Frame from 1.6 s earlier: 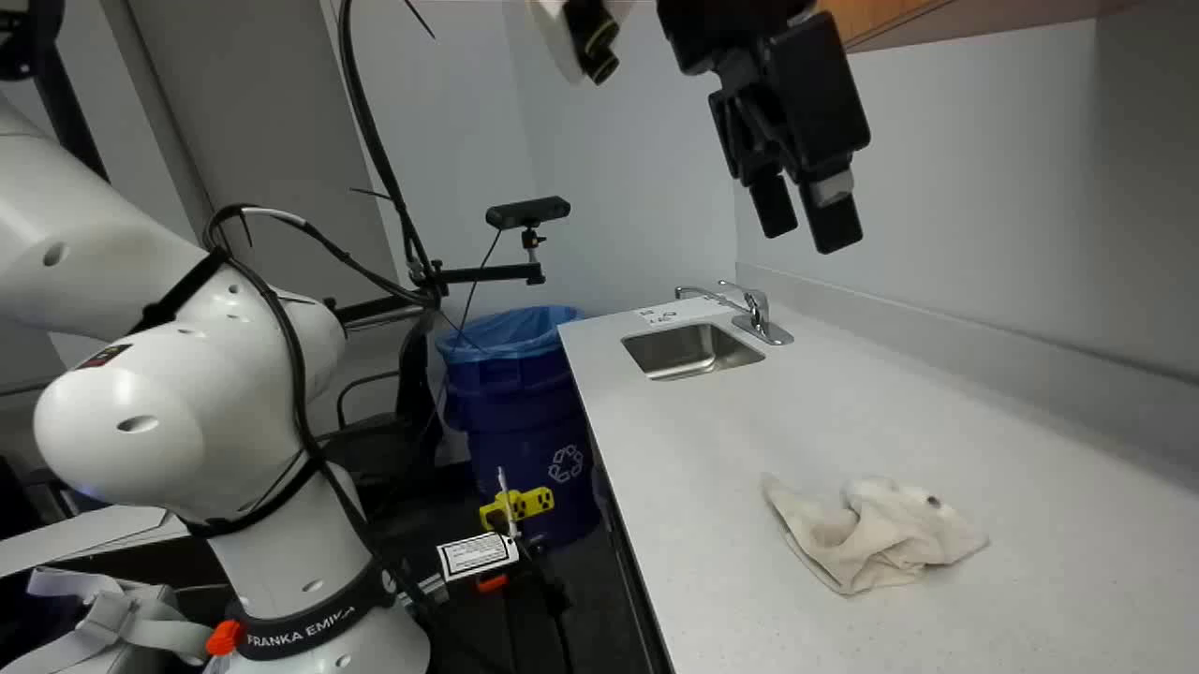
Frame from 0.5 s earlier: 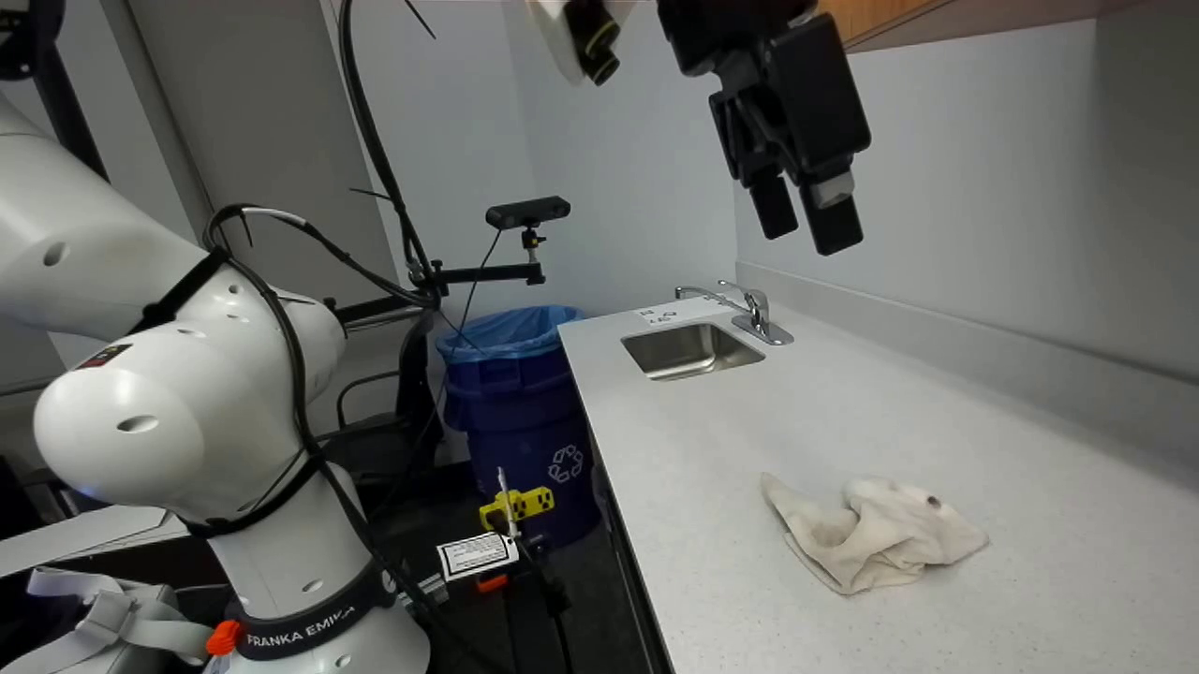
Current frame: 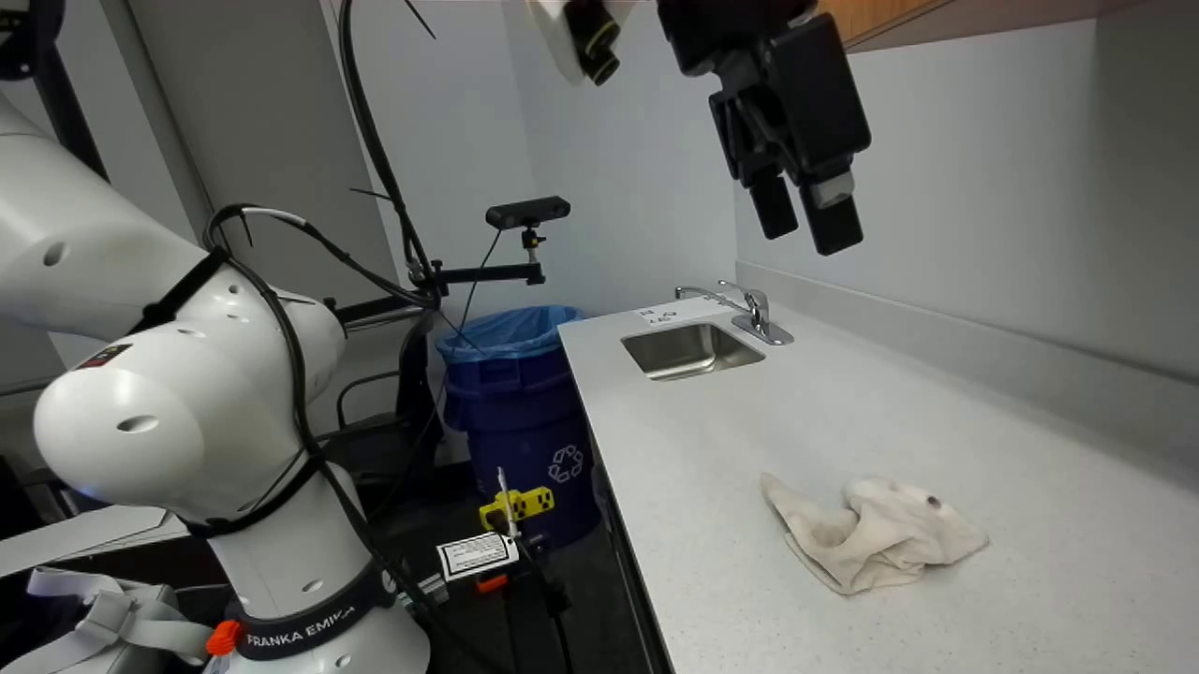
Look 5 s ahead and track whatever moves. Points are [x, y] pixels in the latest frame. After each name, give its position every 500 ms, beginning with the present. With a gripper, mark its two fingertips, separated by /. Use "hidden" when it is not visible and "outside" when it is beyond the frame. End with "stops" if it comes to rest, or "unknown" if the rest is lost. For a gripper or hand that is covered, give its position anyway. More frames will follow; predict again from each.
gripper: [842, 245]/[787, 235] [842, 245]/[787, 235] [842, 245]/[787, 235] [842, 245]/[787, 235] [842, 245]/[787, 235] [842, 245]/[787, 235] [840, 252]/[786, 240] [819, 317]/[771, 291] [821, 317]/[774, 290] [807, 347]/[762, 317] [805, 408]/[758, 375]

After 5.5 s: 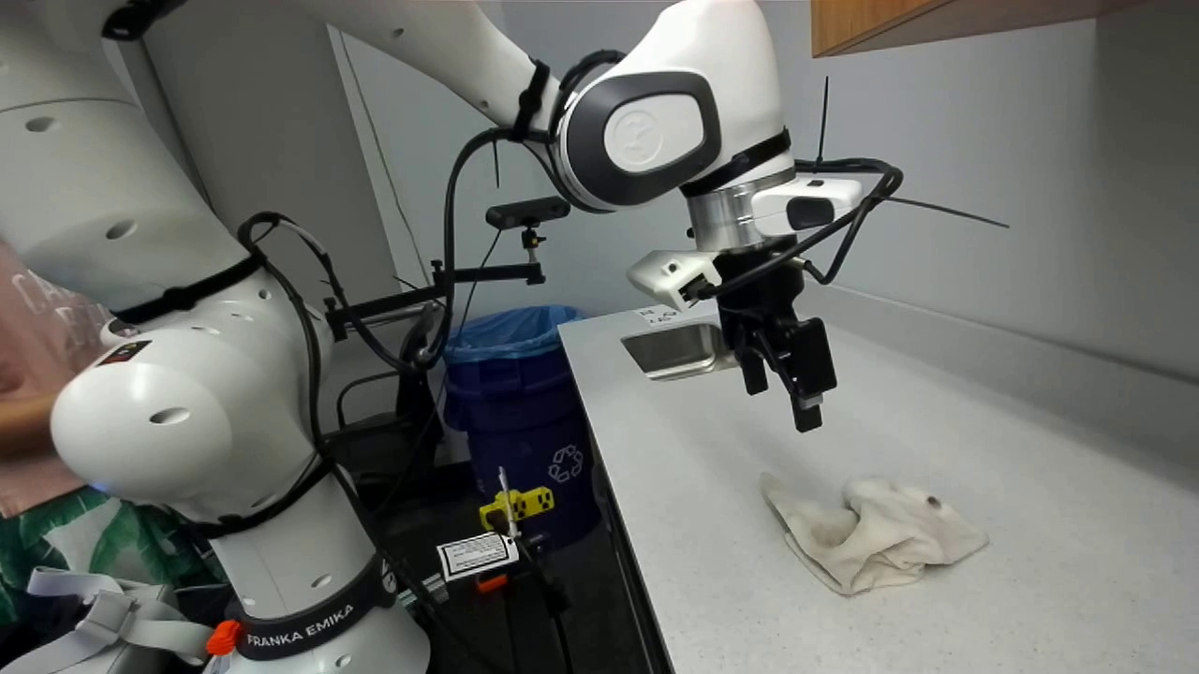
off-white cloth: [875, 532] [875, 532] [875, 532] [875, 532] [875, 532] [877, 533] [877, 531] [866, 496] [859, 424] [849, 341] [843, 262]
gripper: [809, 426]/[760, 394] [810, 436]/[761, 403] [846, 462]/[791, 429] [895, 524]/[832, 484] [898, 568]/[836, 522] [890, 573]/[840, 535] [875, 552]/[860, 541] [852, 501]/[849, 498] [854, 421]/[850, 420] [845, 335]/[841, 334] [838, 256]/[833, 256]

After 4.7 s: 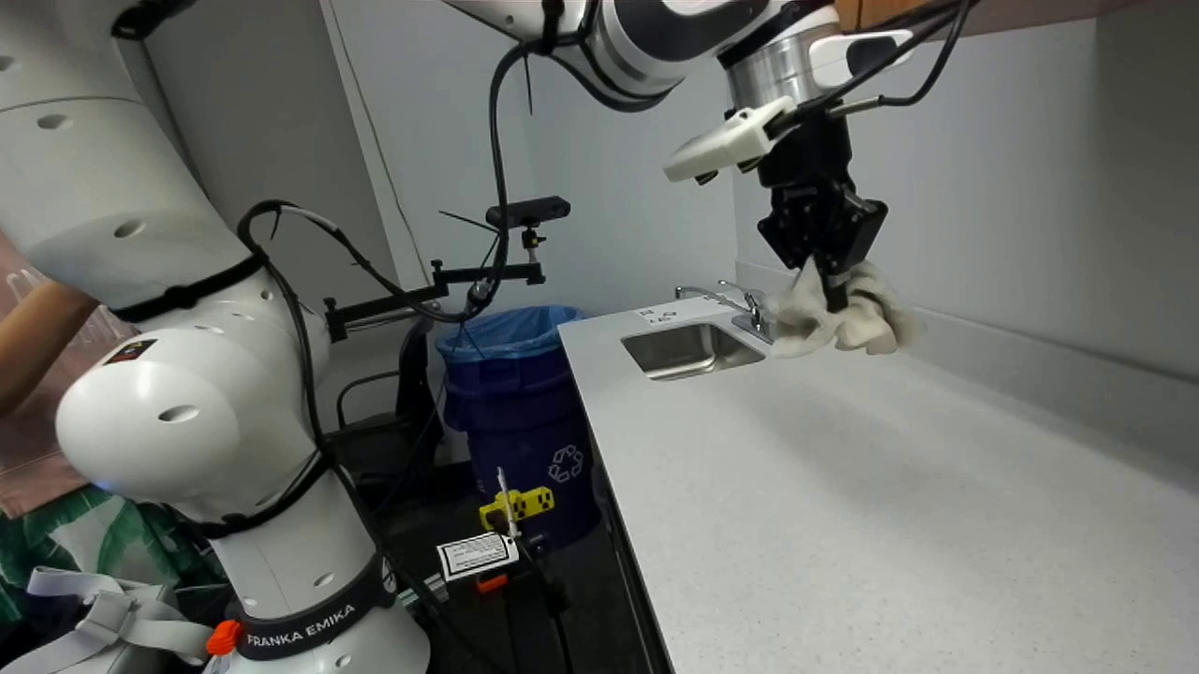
off-white cloth: [839, 315] [846, 235] [854, 170] [859, 132] [849, 136] [826, 148] [817, 147] [830, 112] [838, 55] [838, 42] [839, 29]
gripper: [838, 309]/[833, 308] [842, 230]/[837, 230] [851, 152]/[846, 153] [862, 113]/[856, 116] [855, 116]/[850, 119] [829, 131]/[823, 133] [813, 140]/[807, 142] [835, 98]/[830, 100] [844, 2]/[839, 6] outside outside

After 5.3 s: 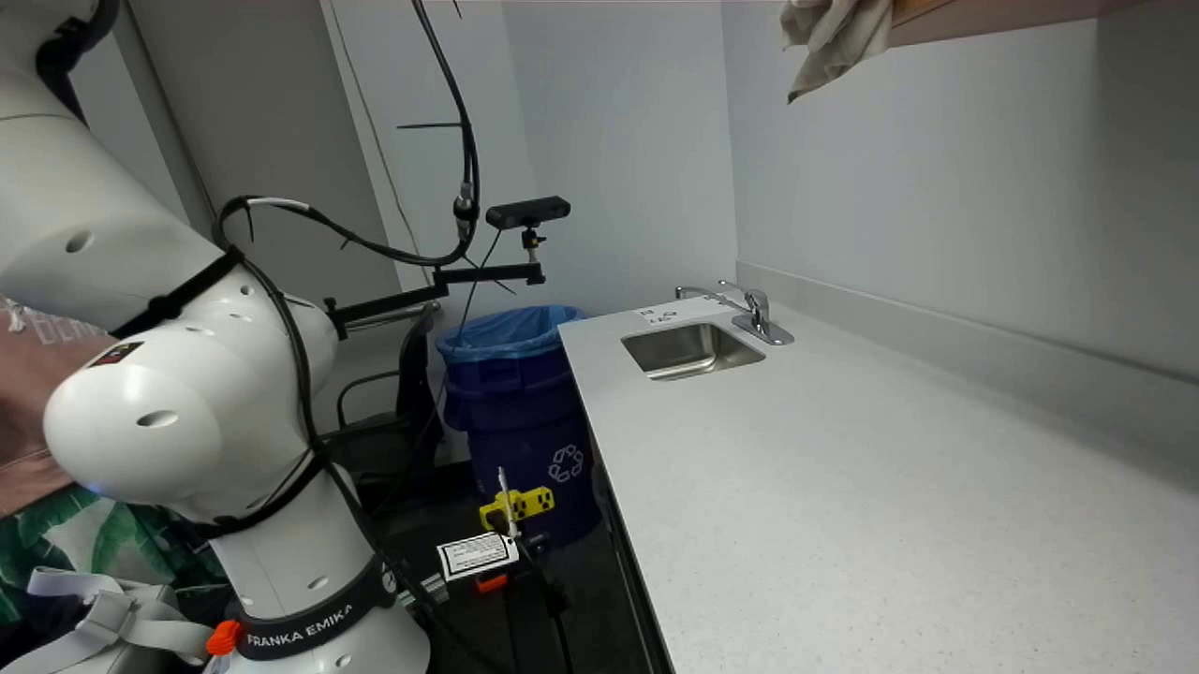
off-white cloth: [839, 21] [842, 19] [845, 17] [831, 19] [822, 15] [815, 11] [788, 4] [764, 0] hidden [827, 44] [906, 205]
gripper: outside outside outside outside outside outside outside outside outside [853, 24]/[849, 25] [925, 208]/[920, 208]

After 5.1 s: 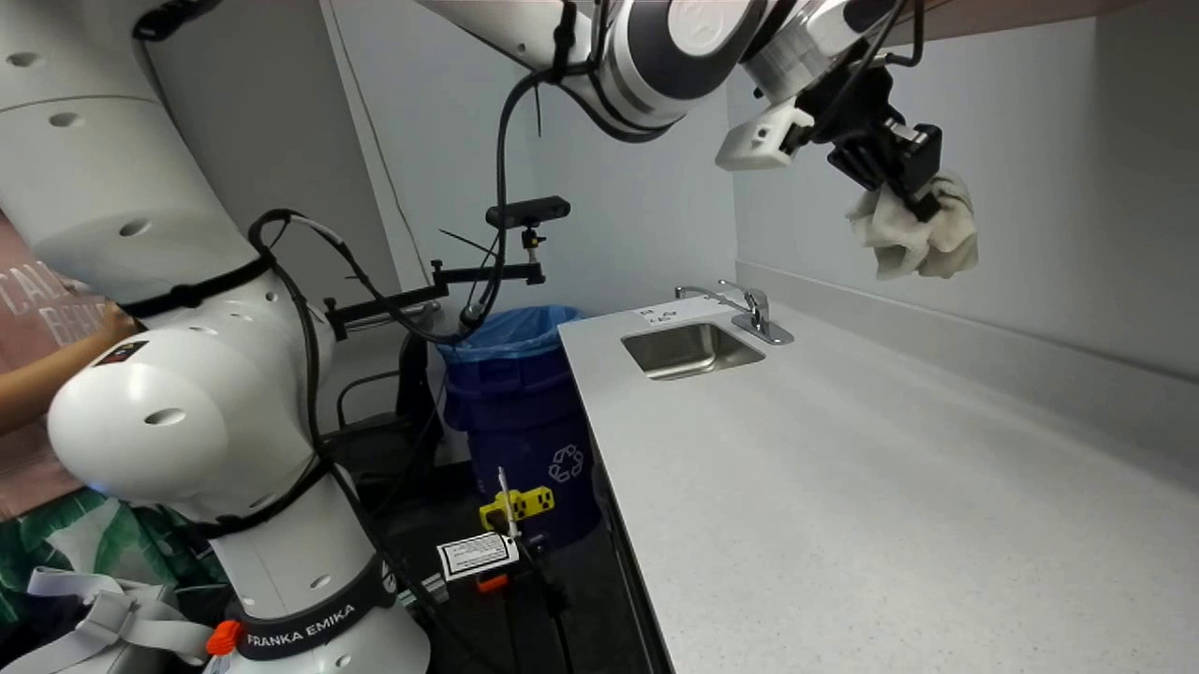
off-white cloth: [916, 227] [914, 244] [903, 211] [890, 105] [867, 77] [868, 73] [841, 71] [830, 42] stops
gripper: [930, 214]/[925, 214] [928, 234]/[923, 234] [916, 198]/[911, 199] [910, 67]/[904, 70] [882, 34]/[877, 38] [883, 33]/[878, 36] [854, 30]/[849, 33] outside stops

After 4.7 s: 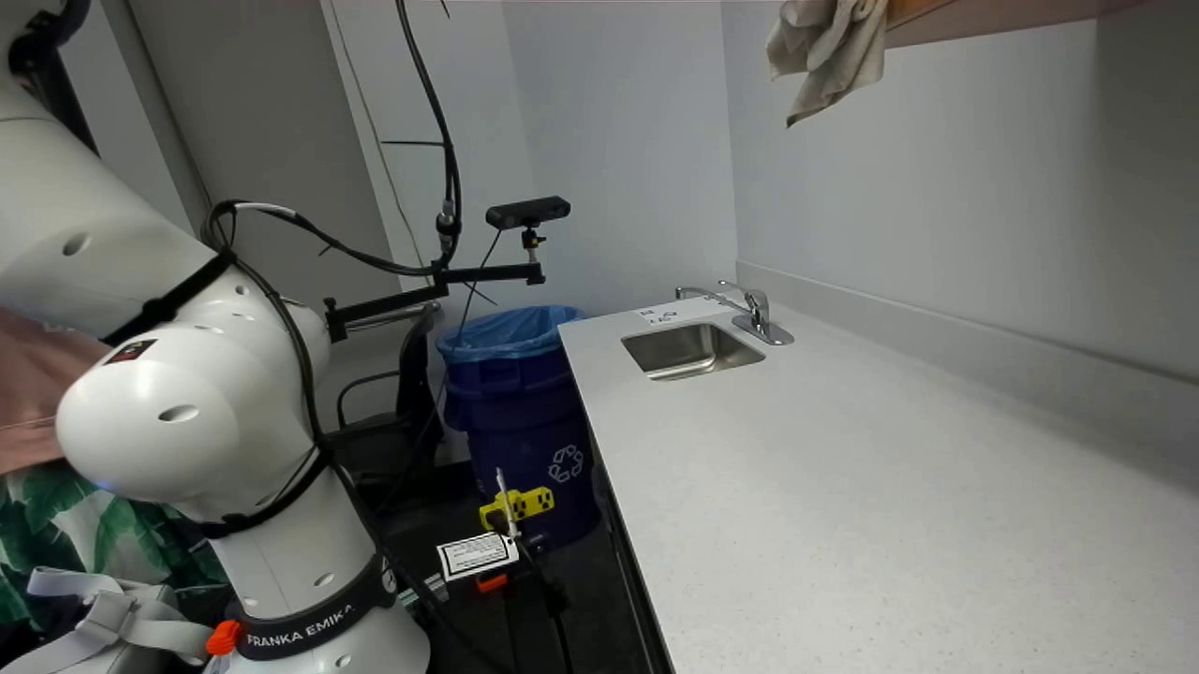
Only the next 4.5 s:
off-white cloth: [830, 37] [830, 37] [830, 37] [823, 145] [820, 279] [816, 389] [815, 462] [819, 491] [824, 503] [829, 516]
gripper: outside outside outside [833, 58]/[829, 61] [833, 260]/[829, 260] [826, 379]/[823, 377] [822, 422]/[812, 417] [847, 411]/[812, 393] [873, 339]/[826, 325] [870, 348]/[823, 332]

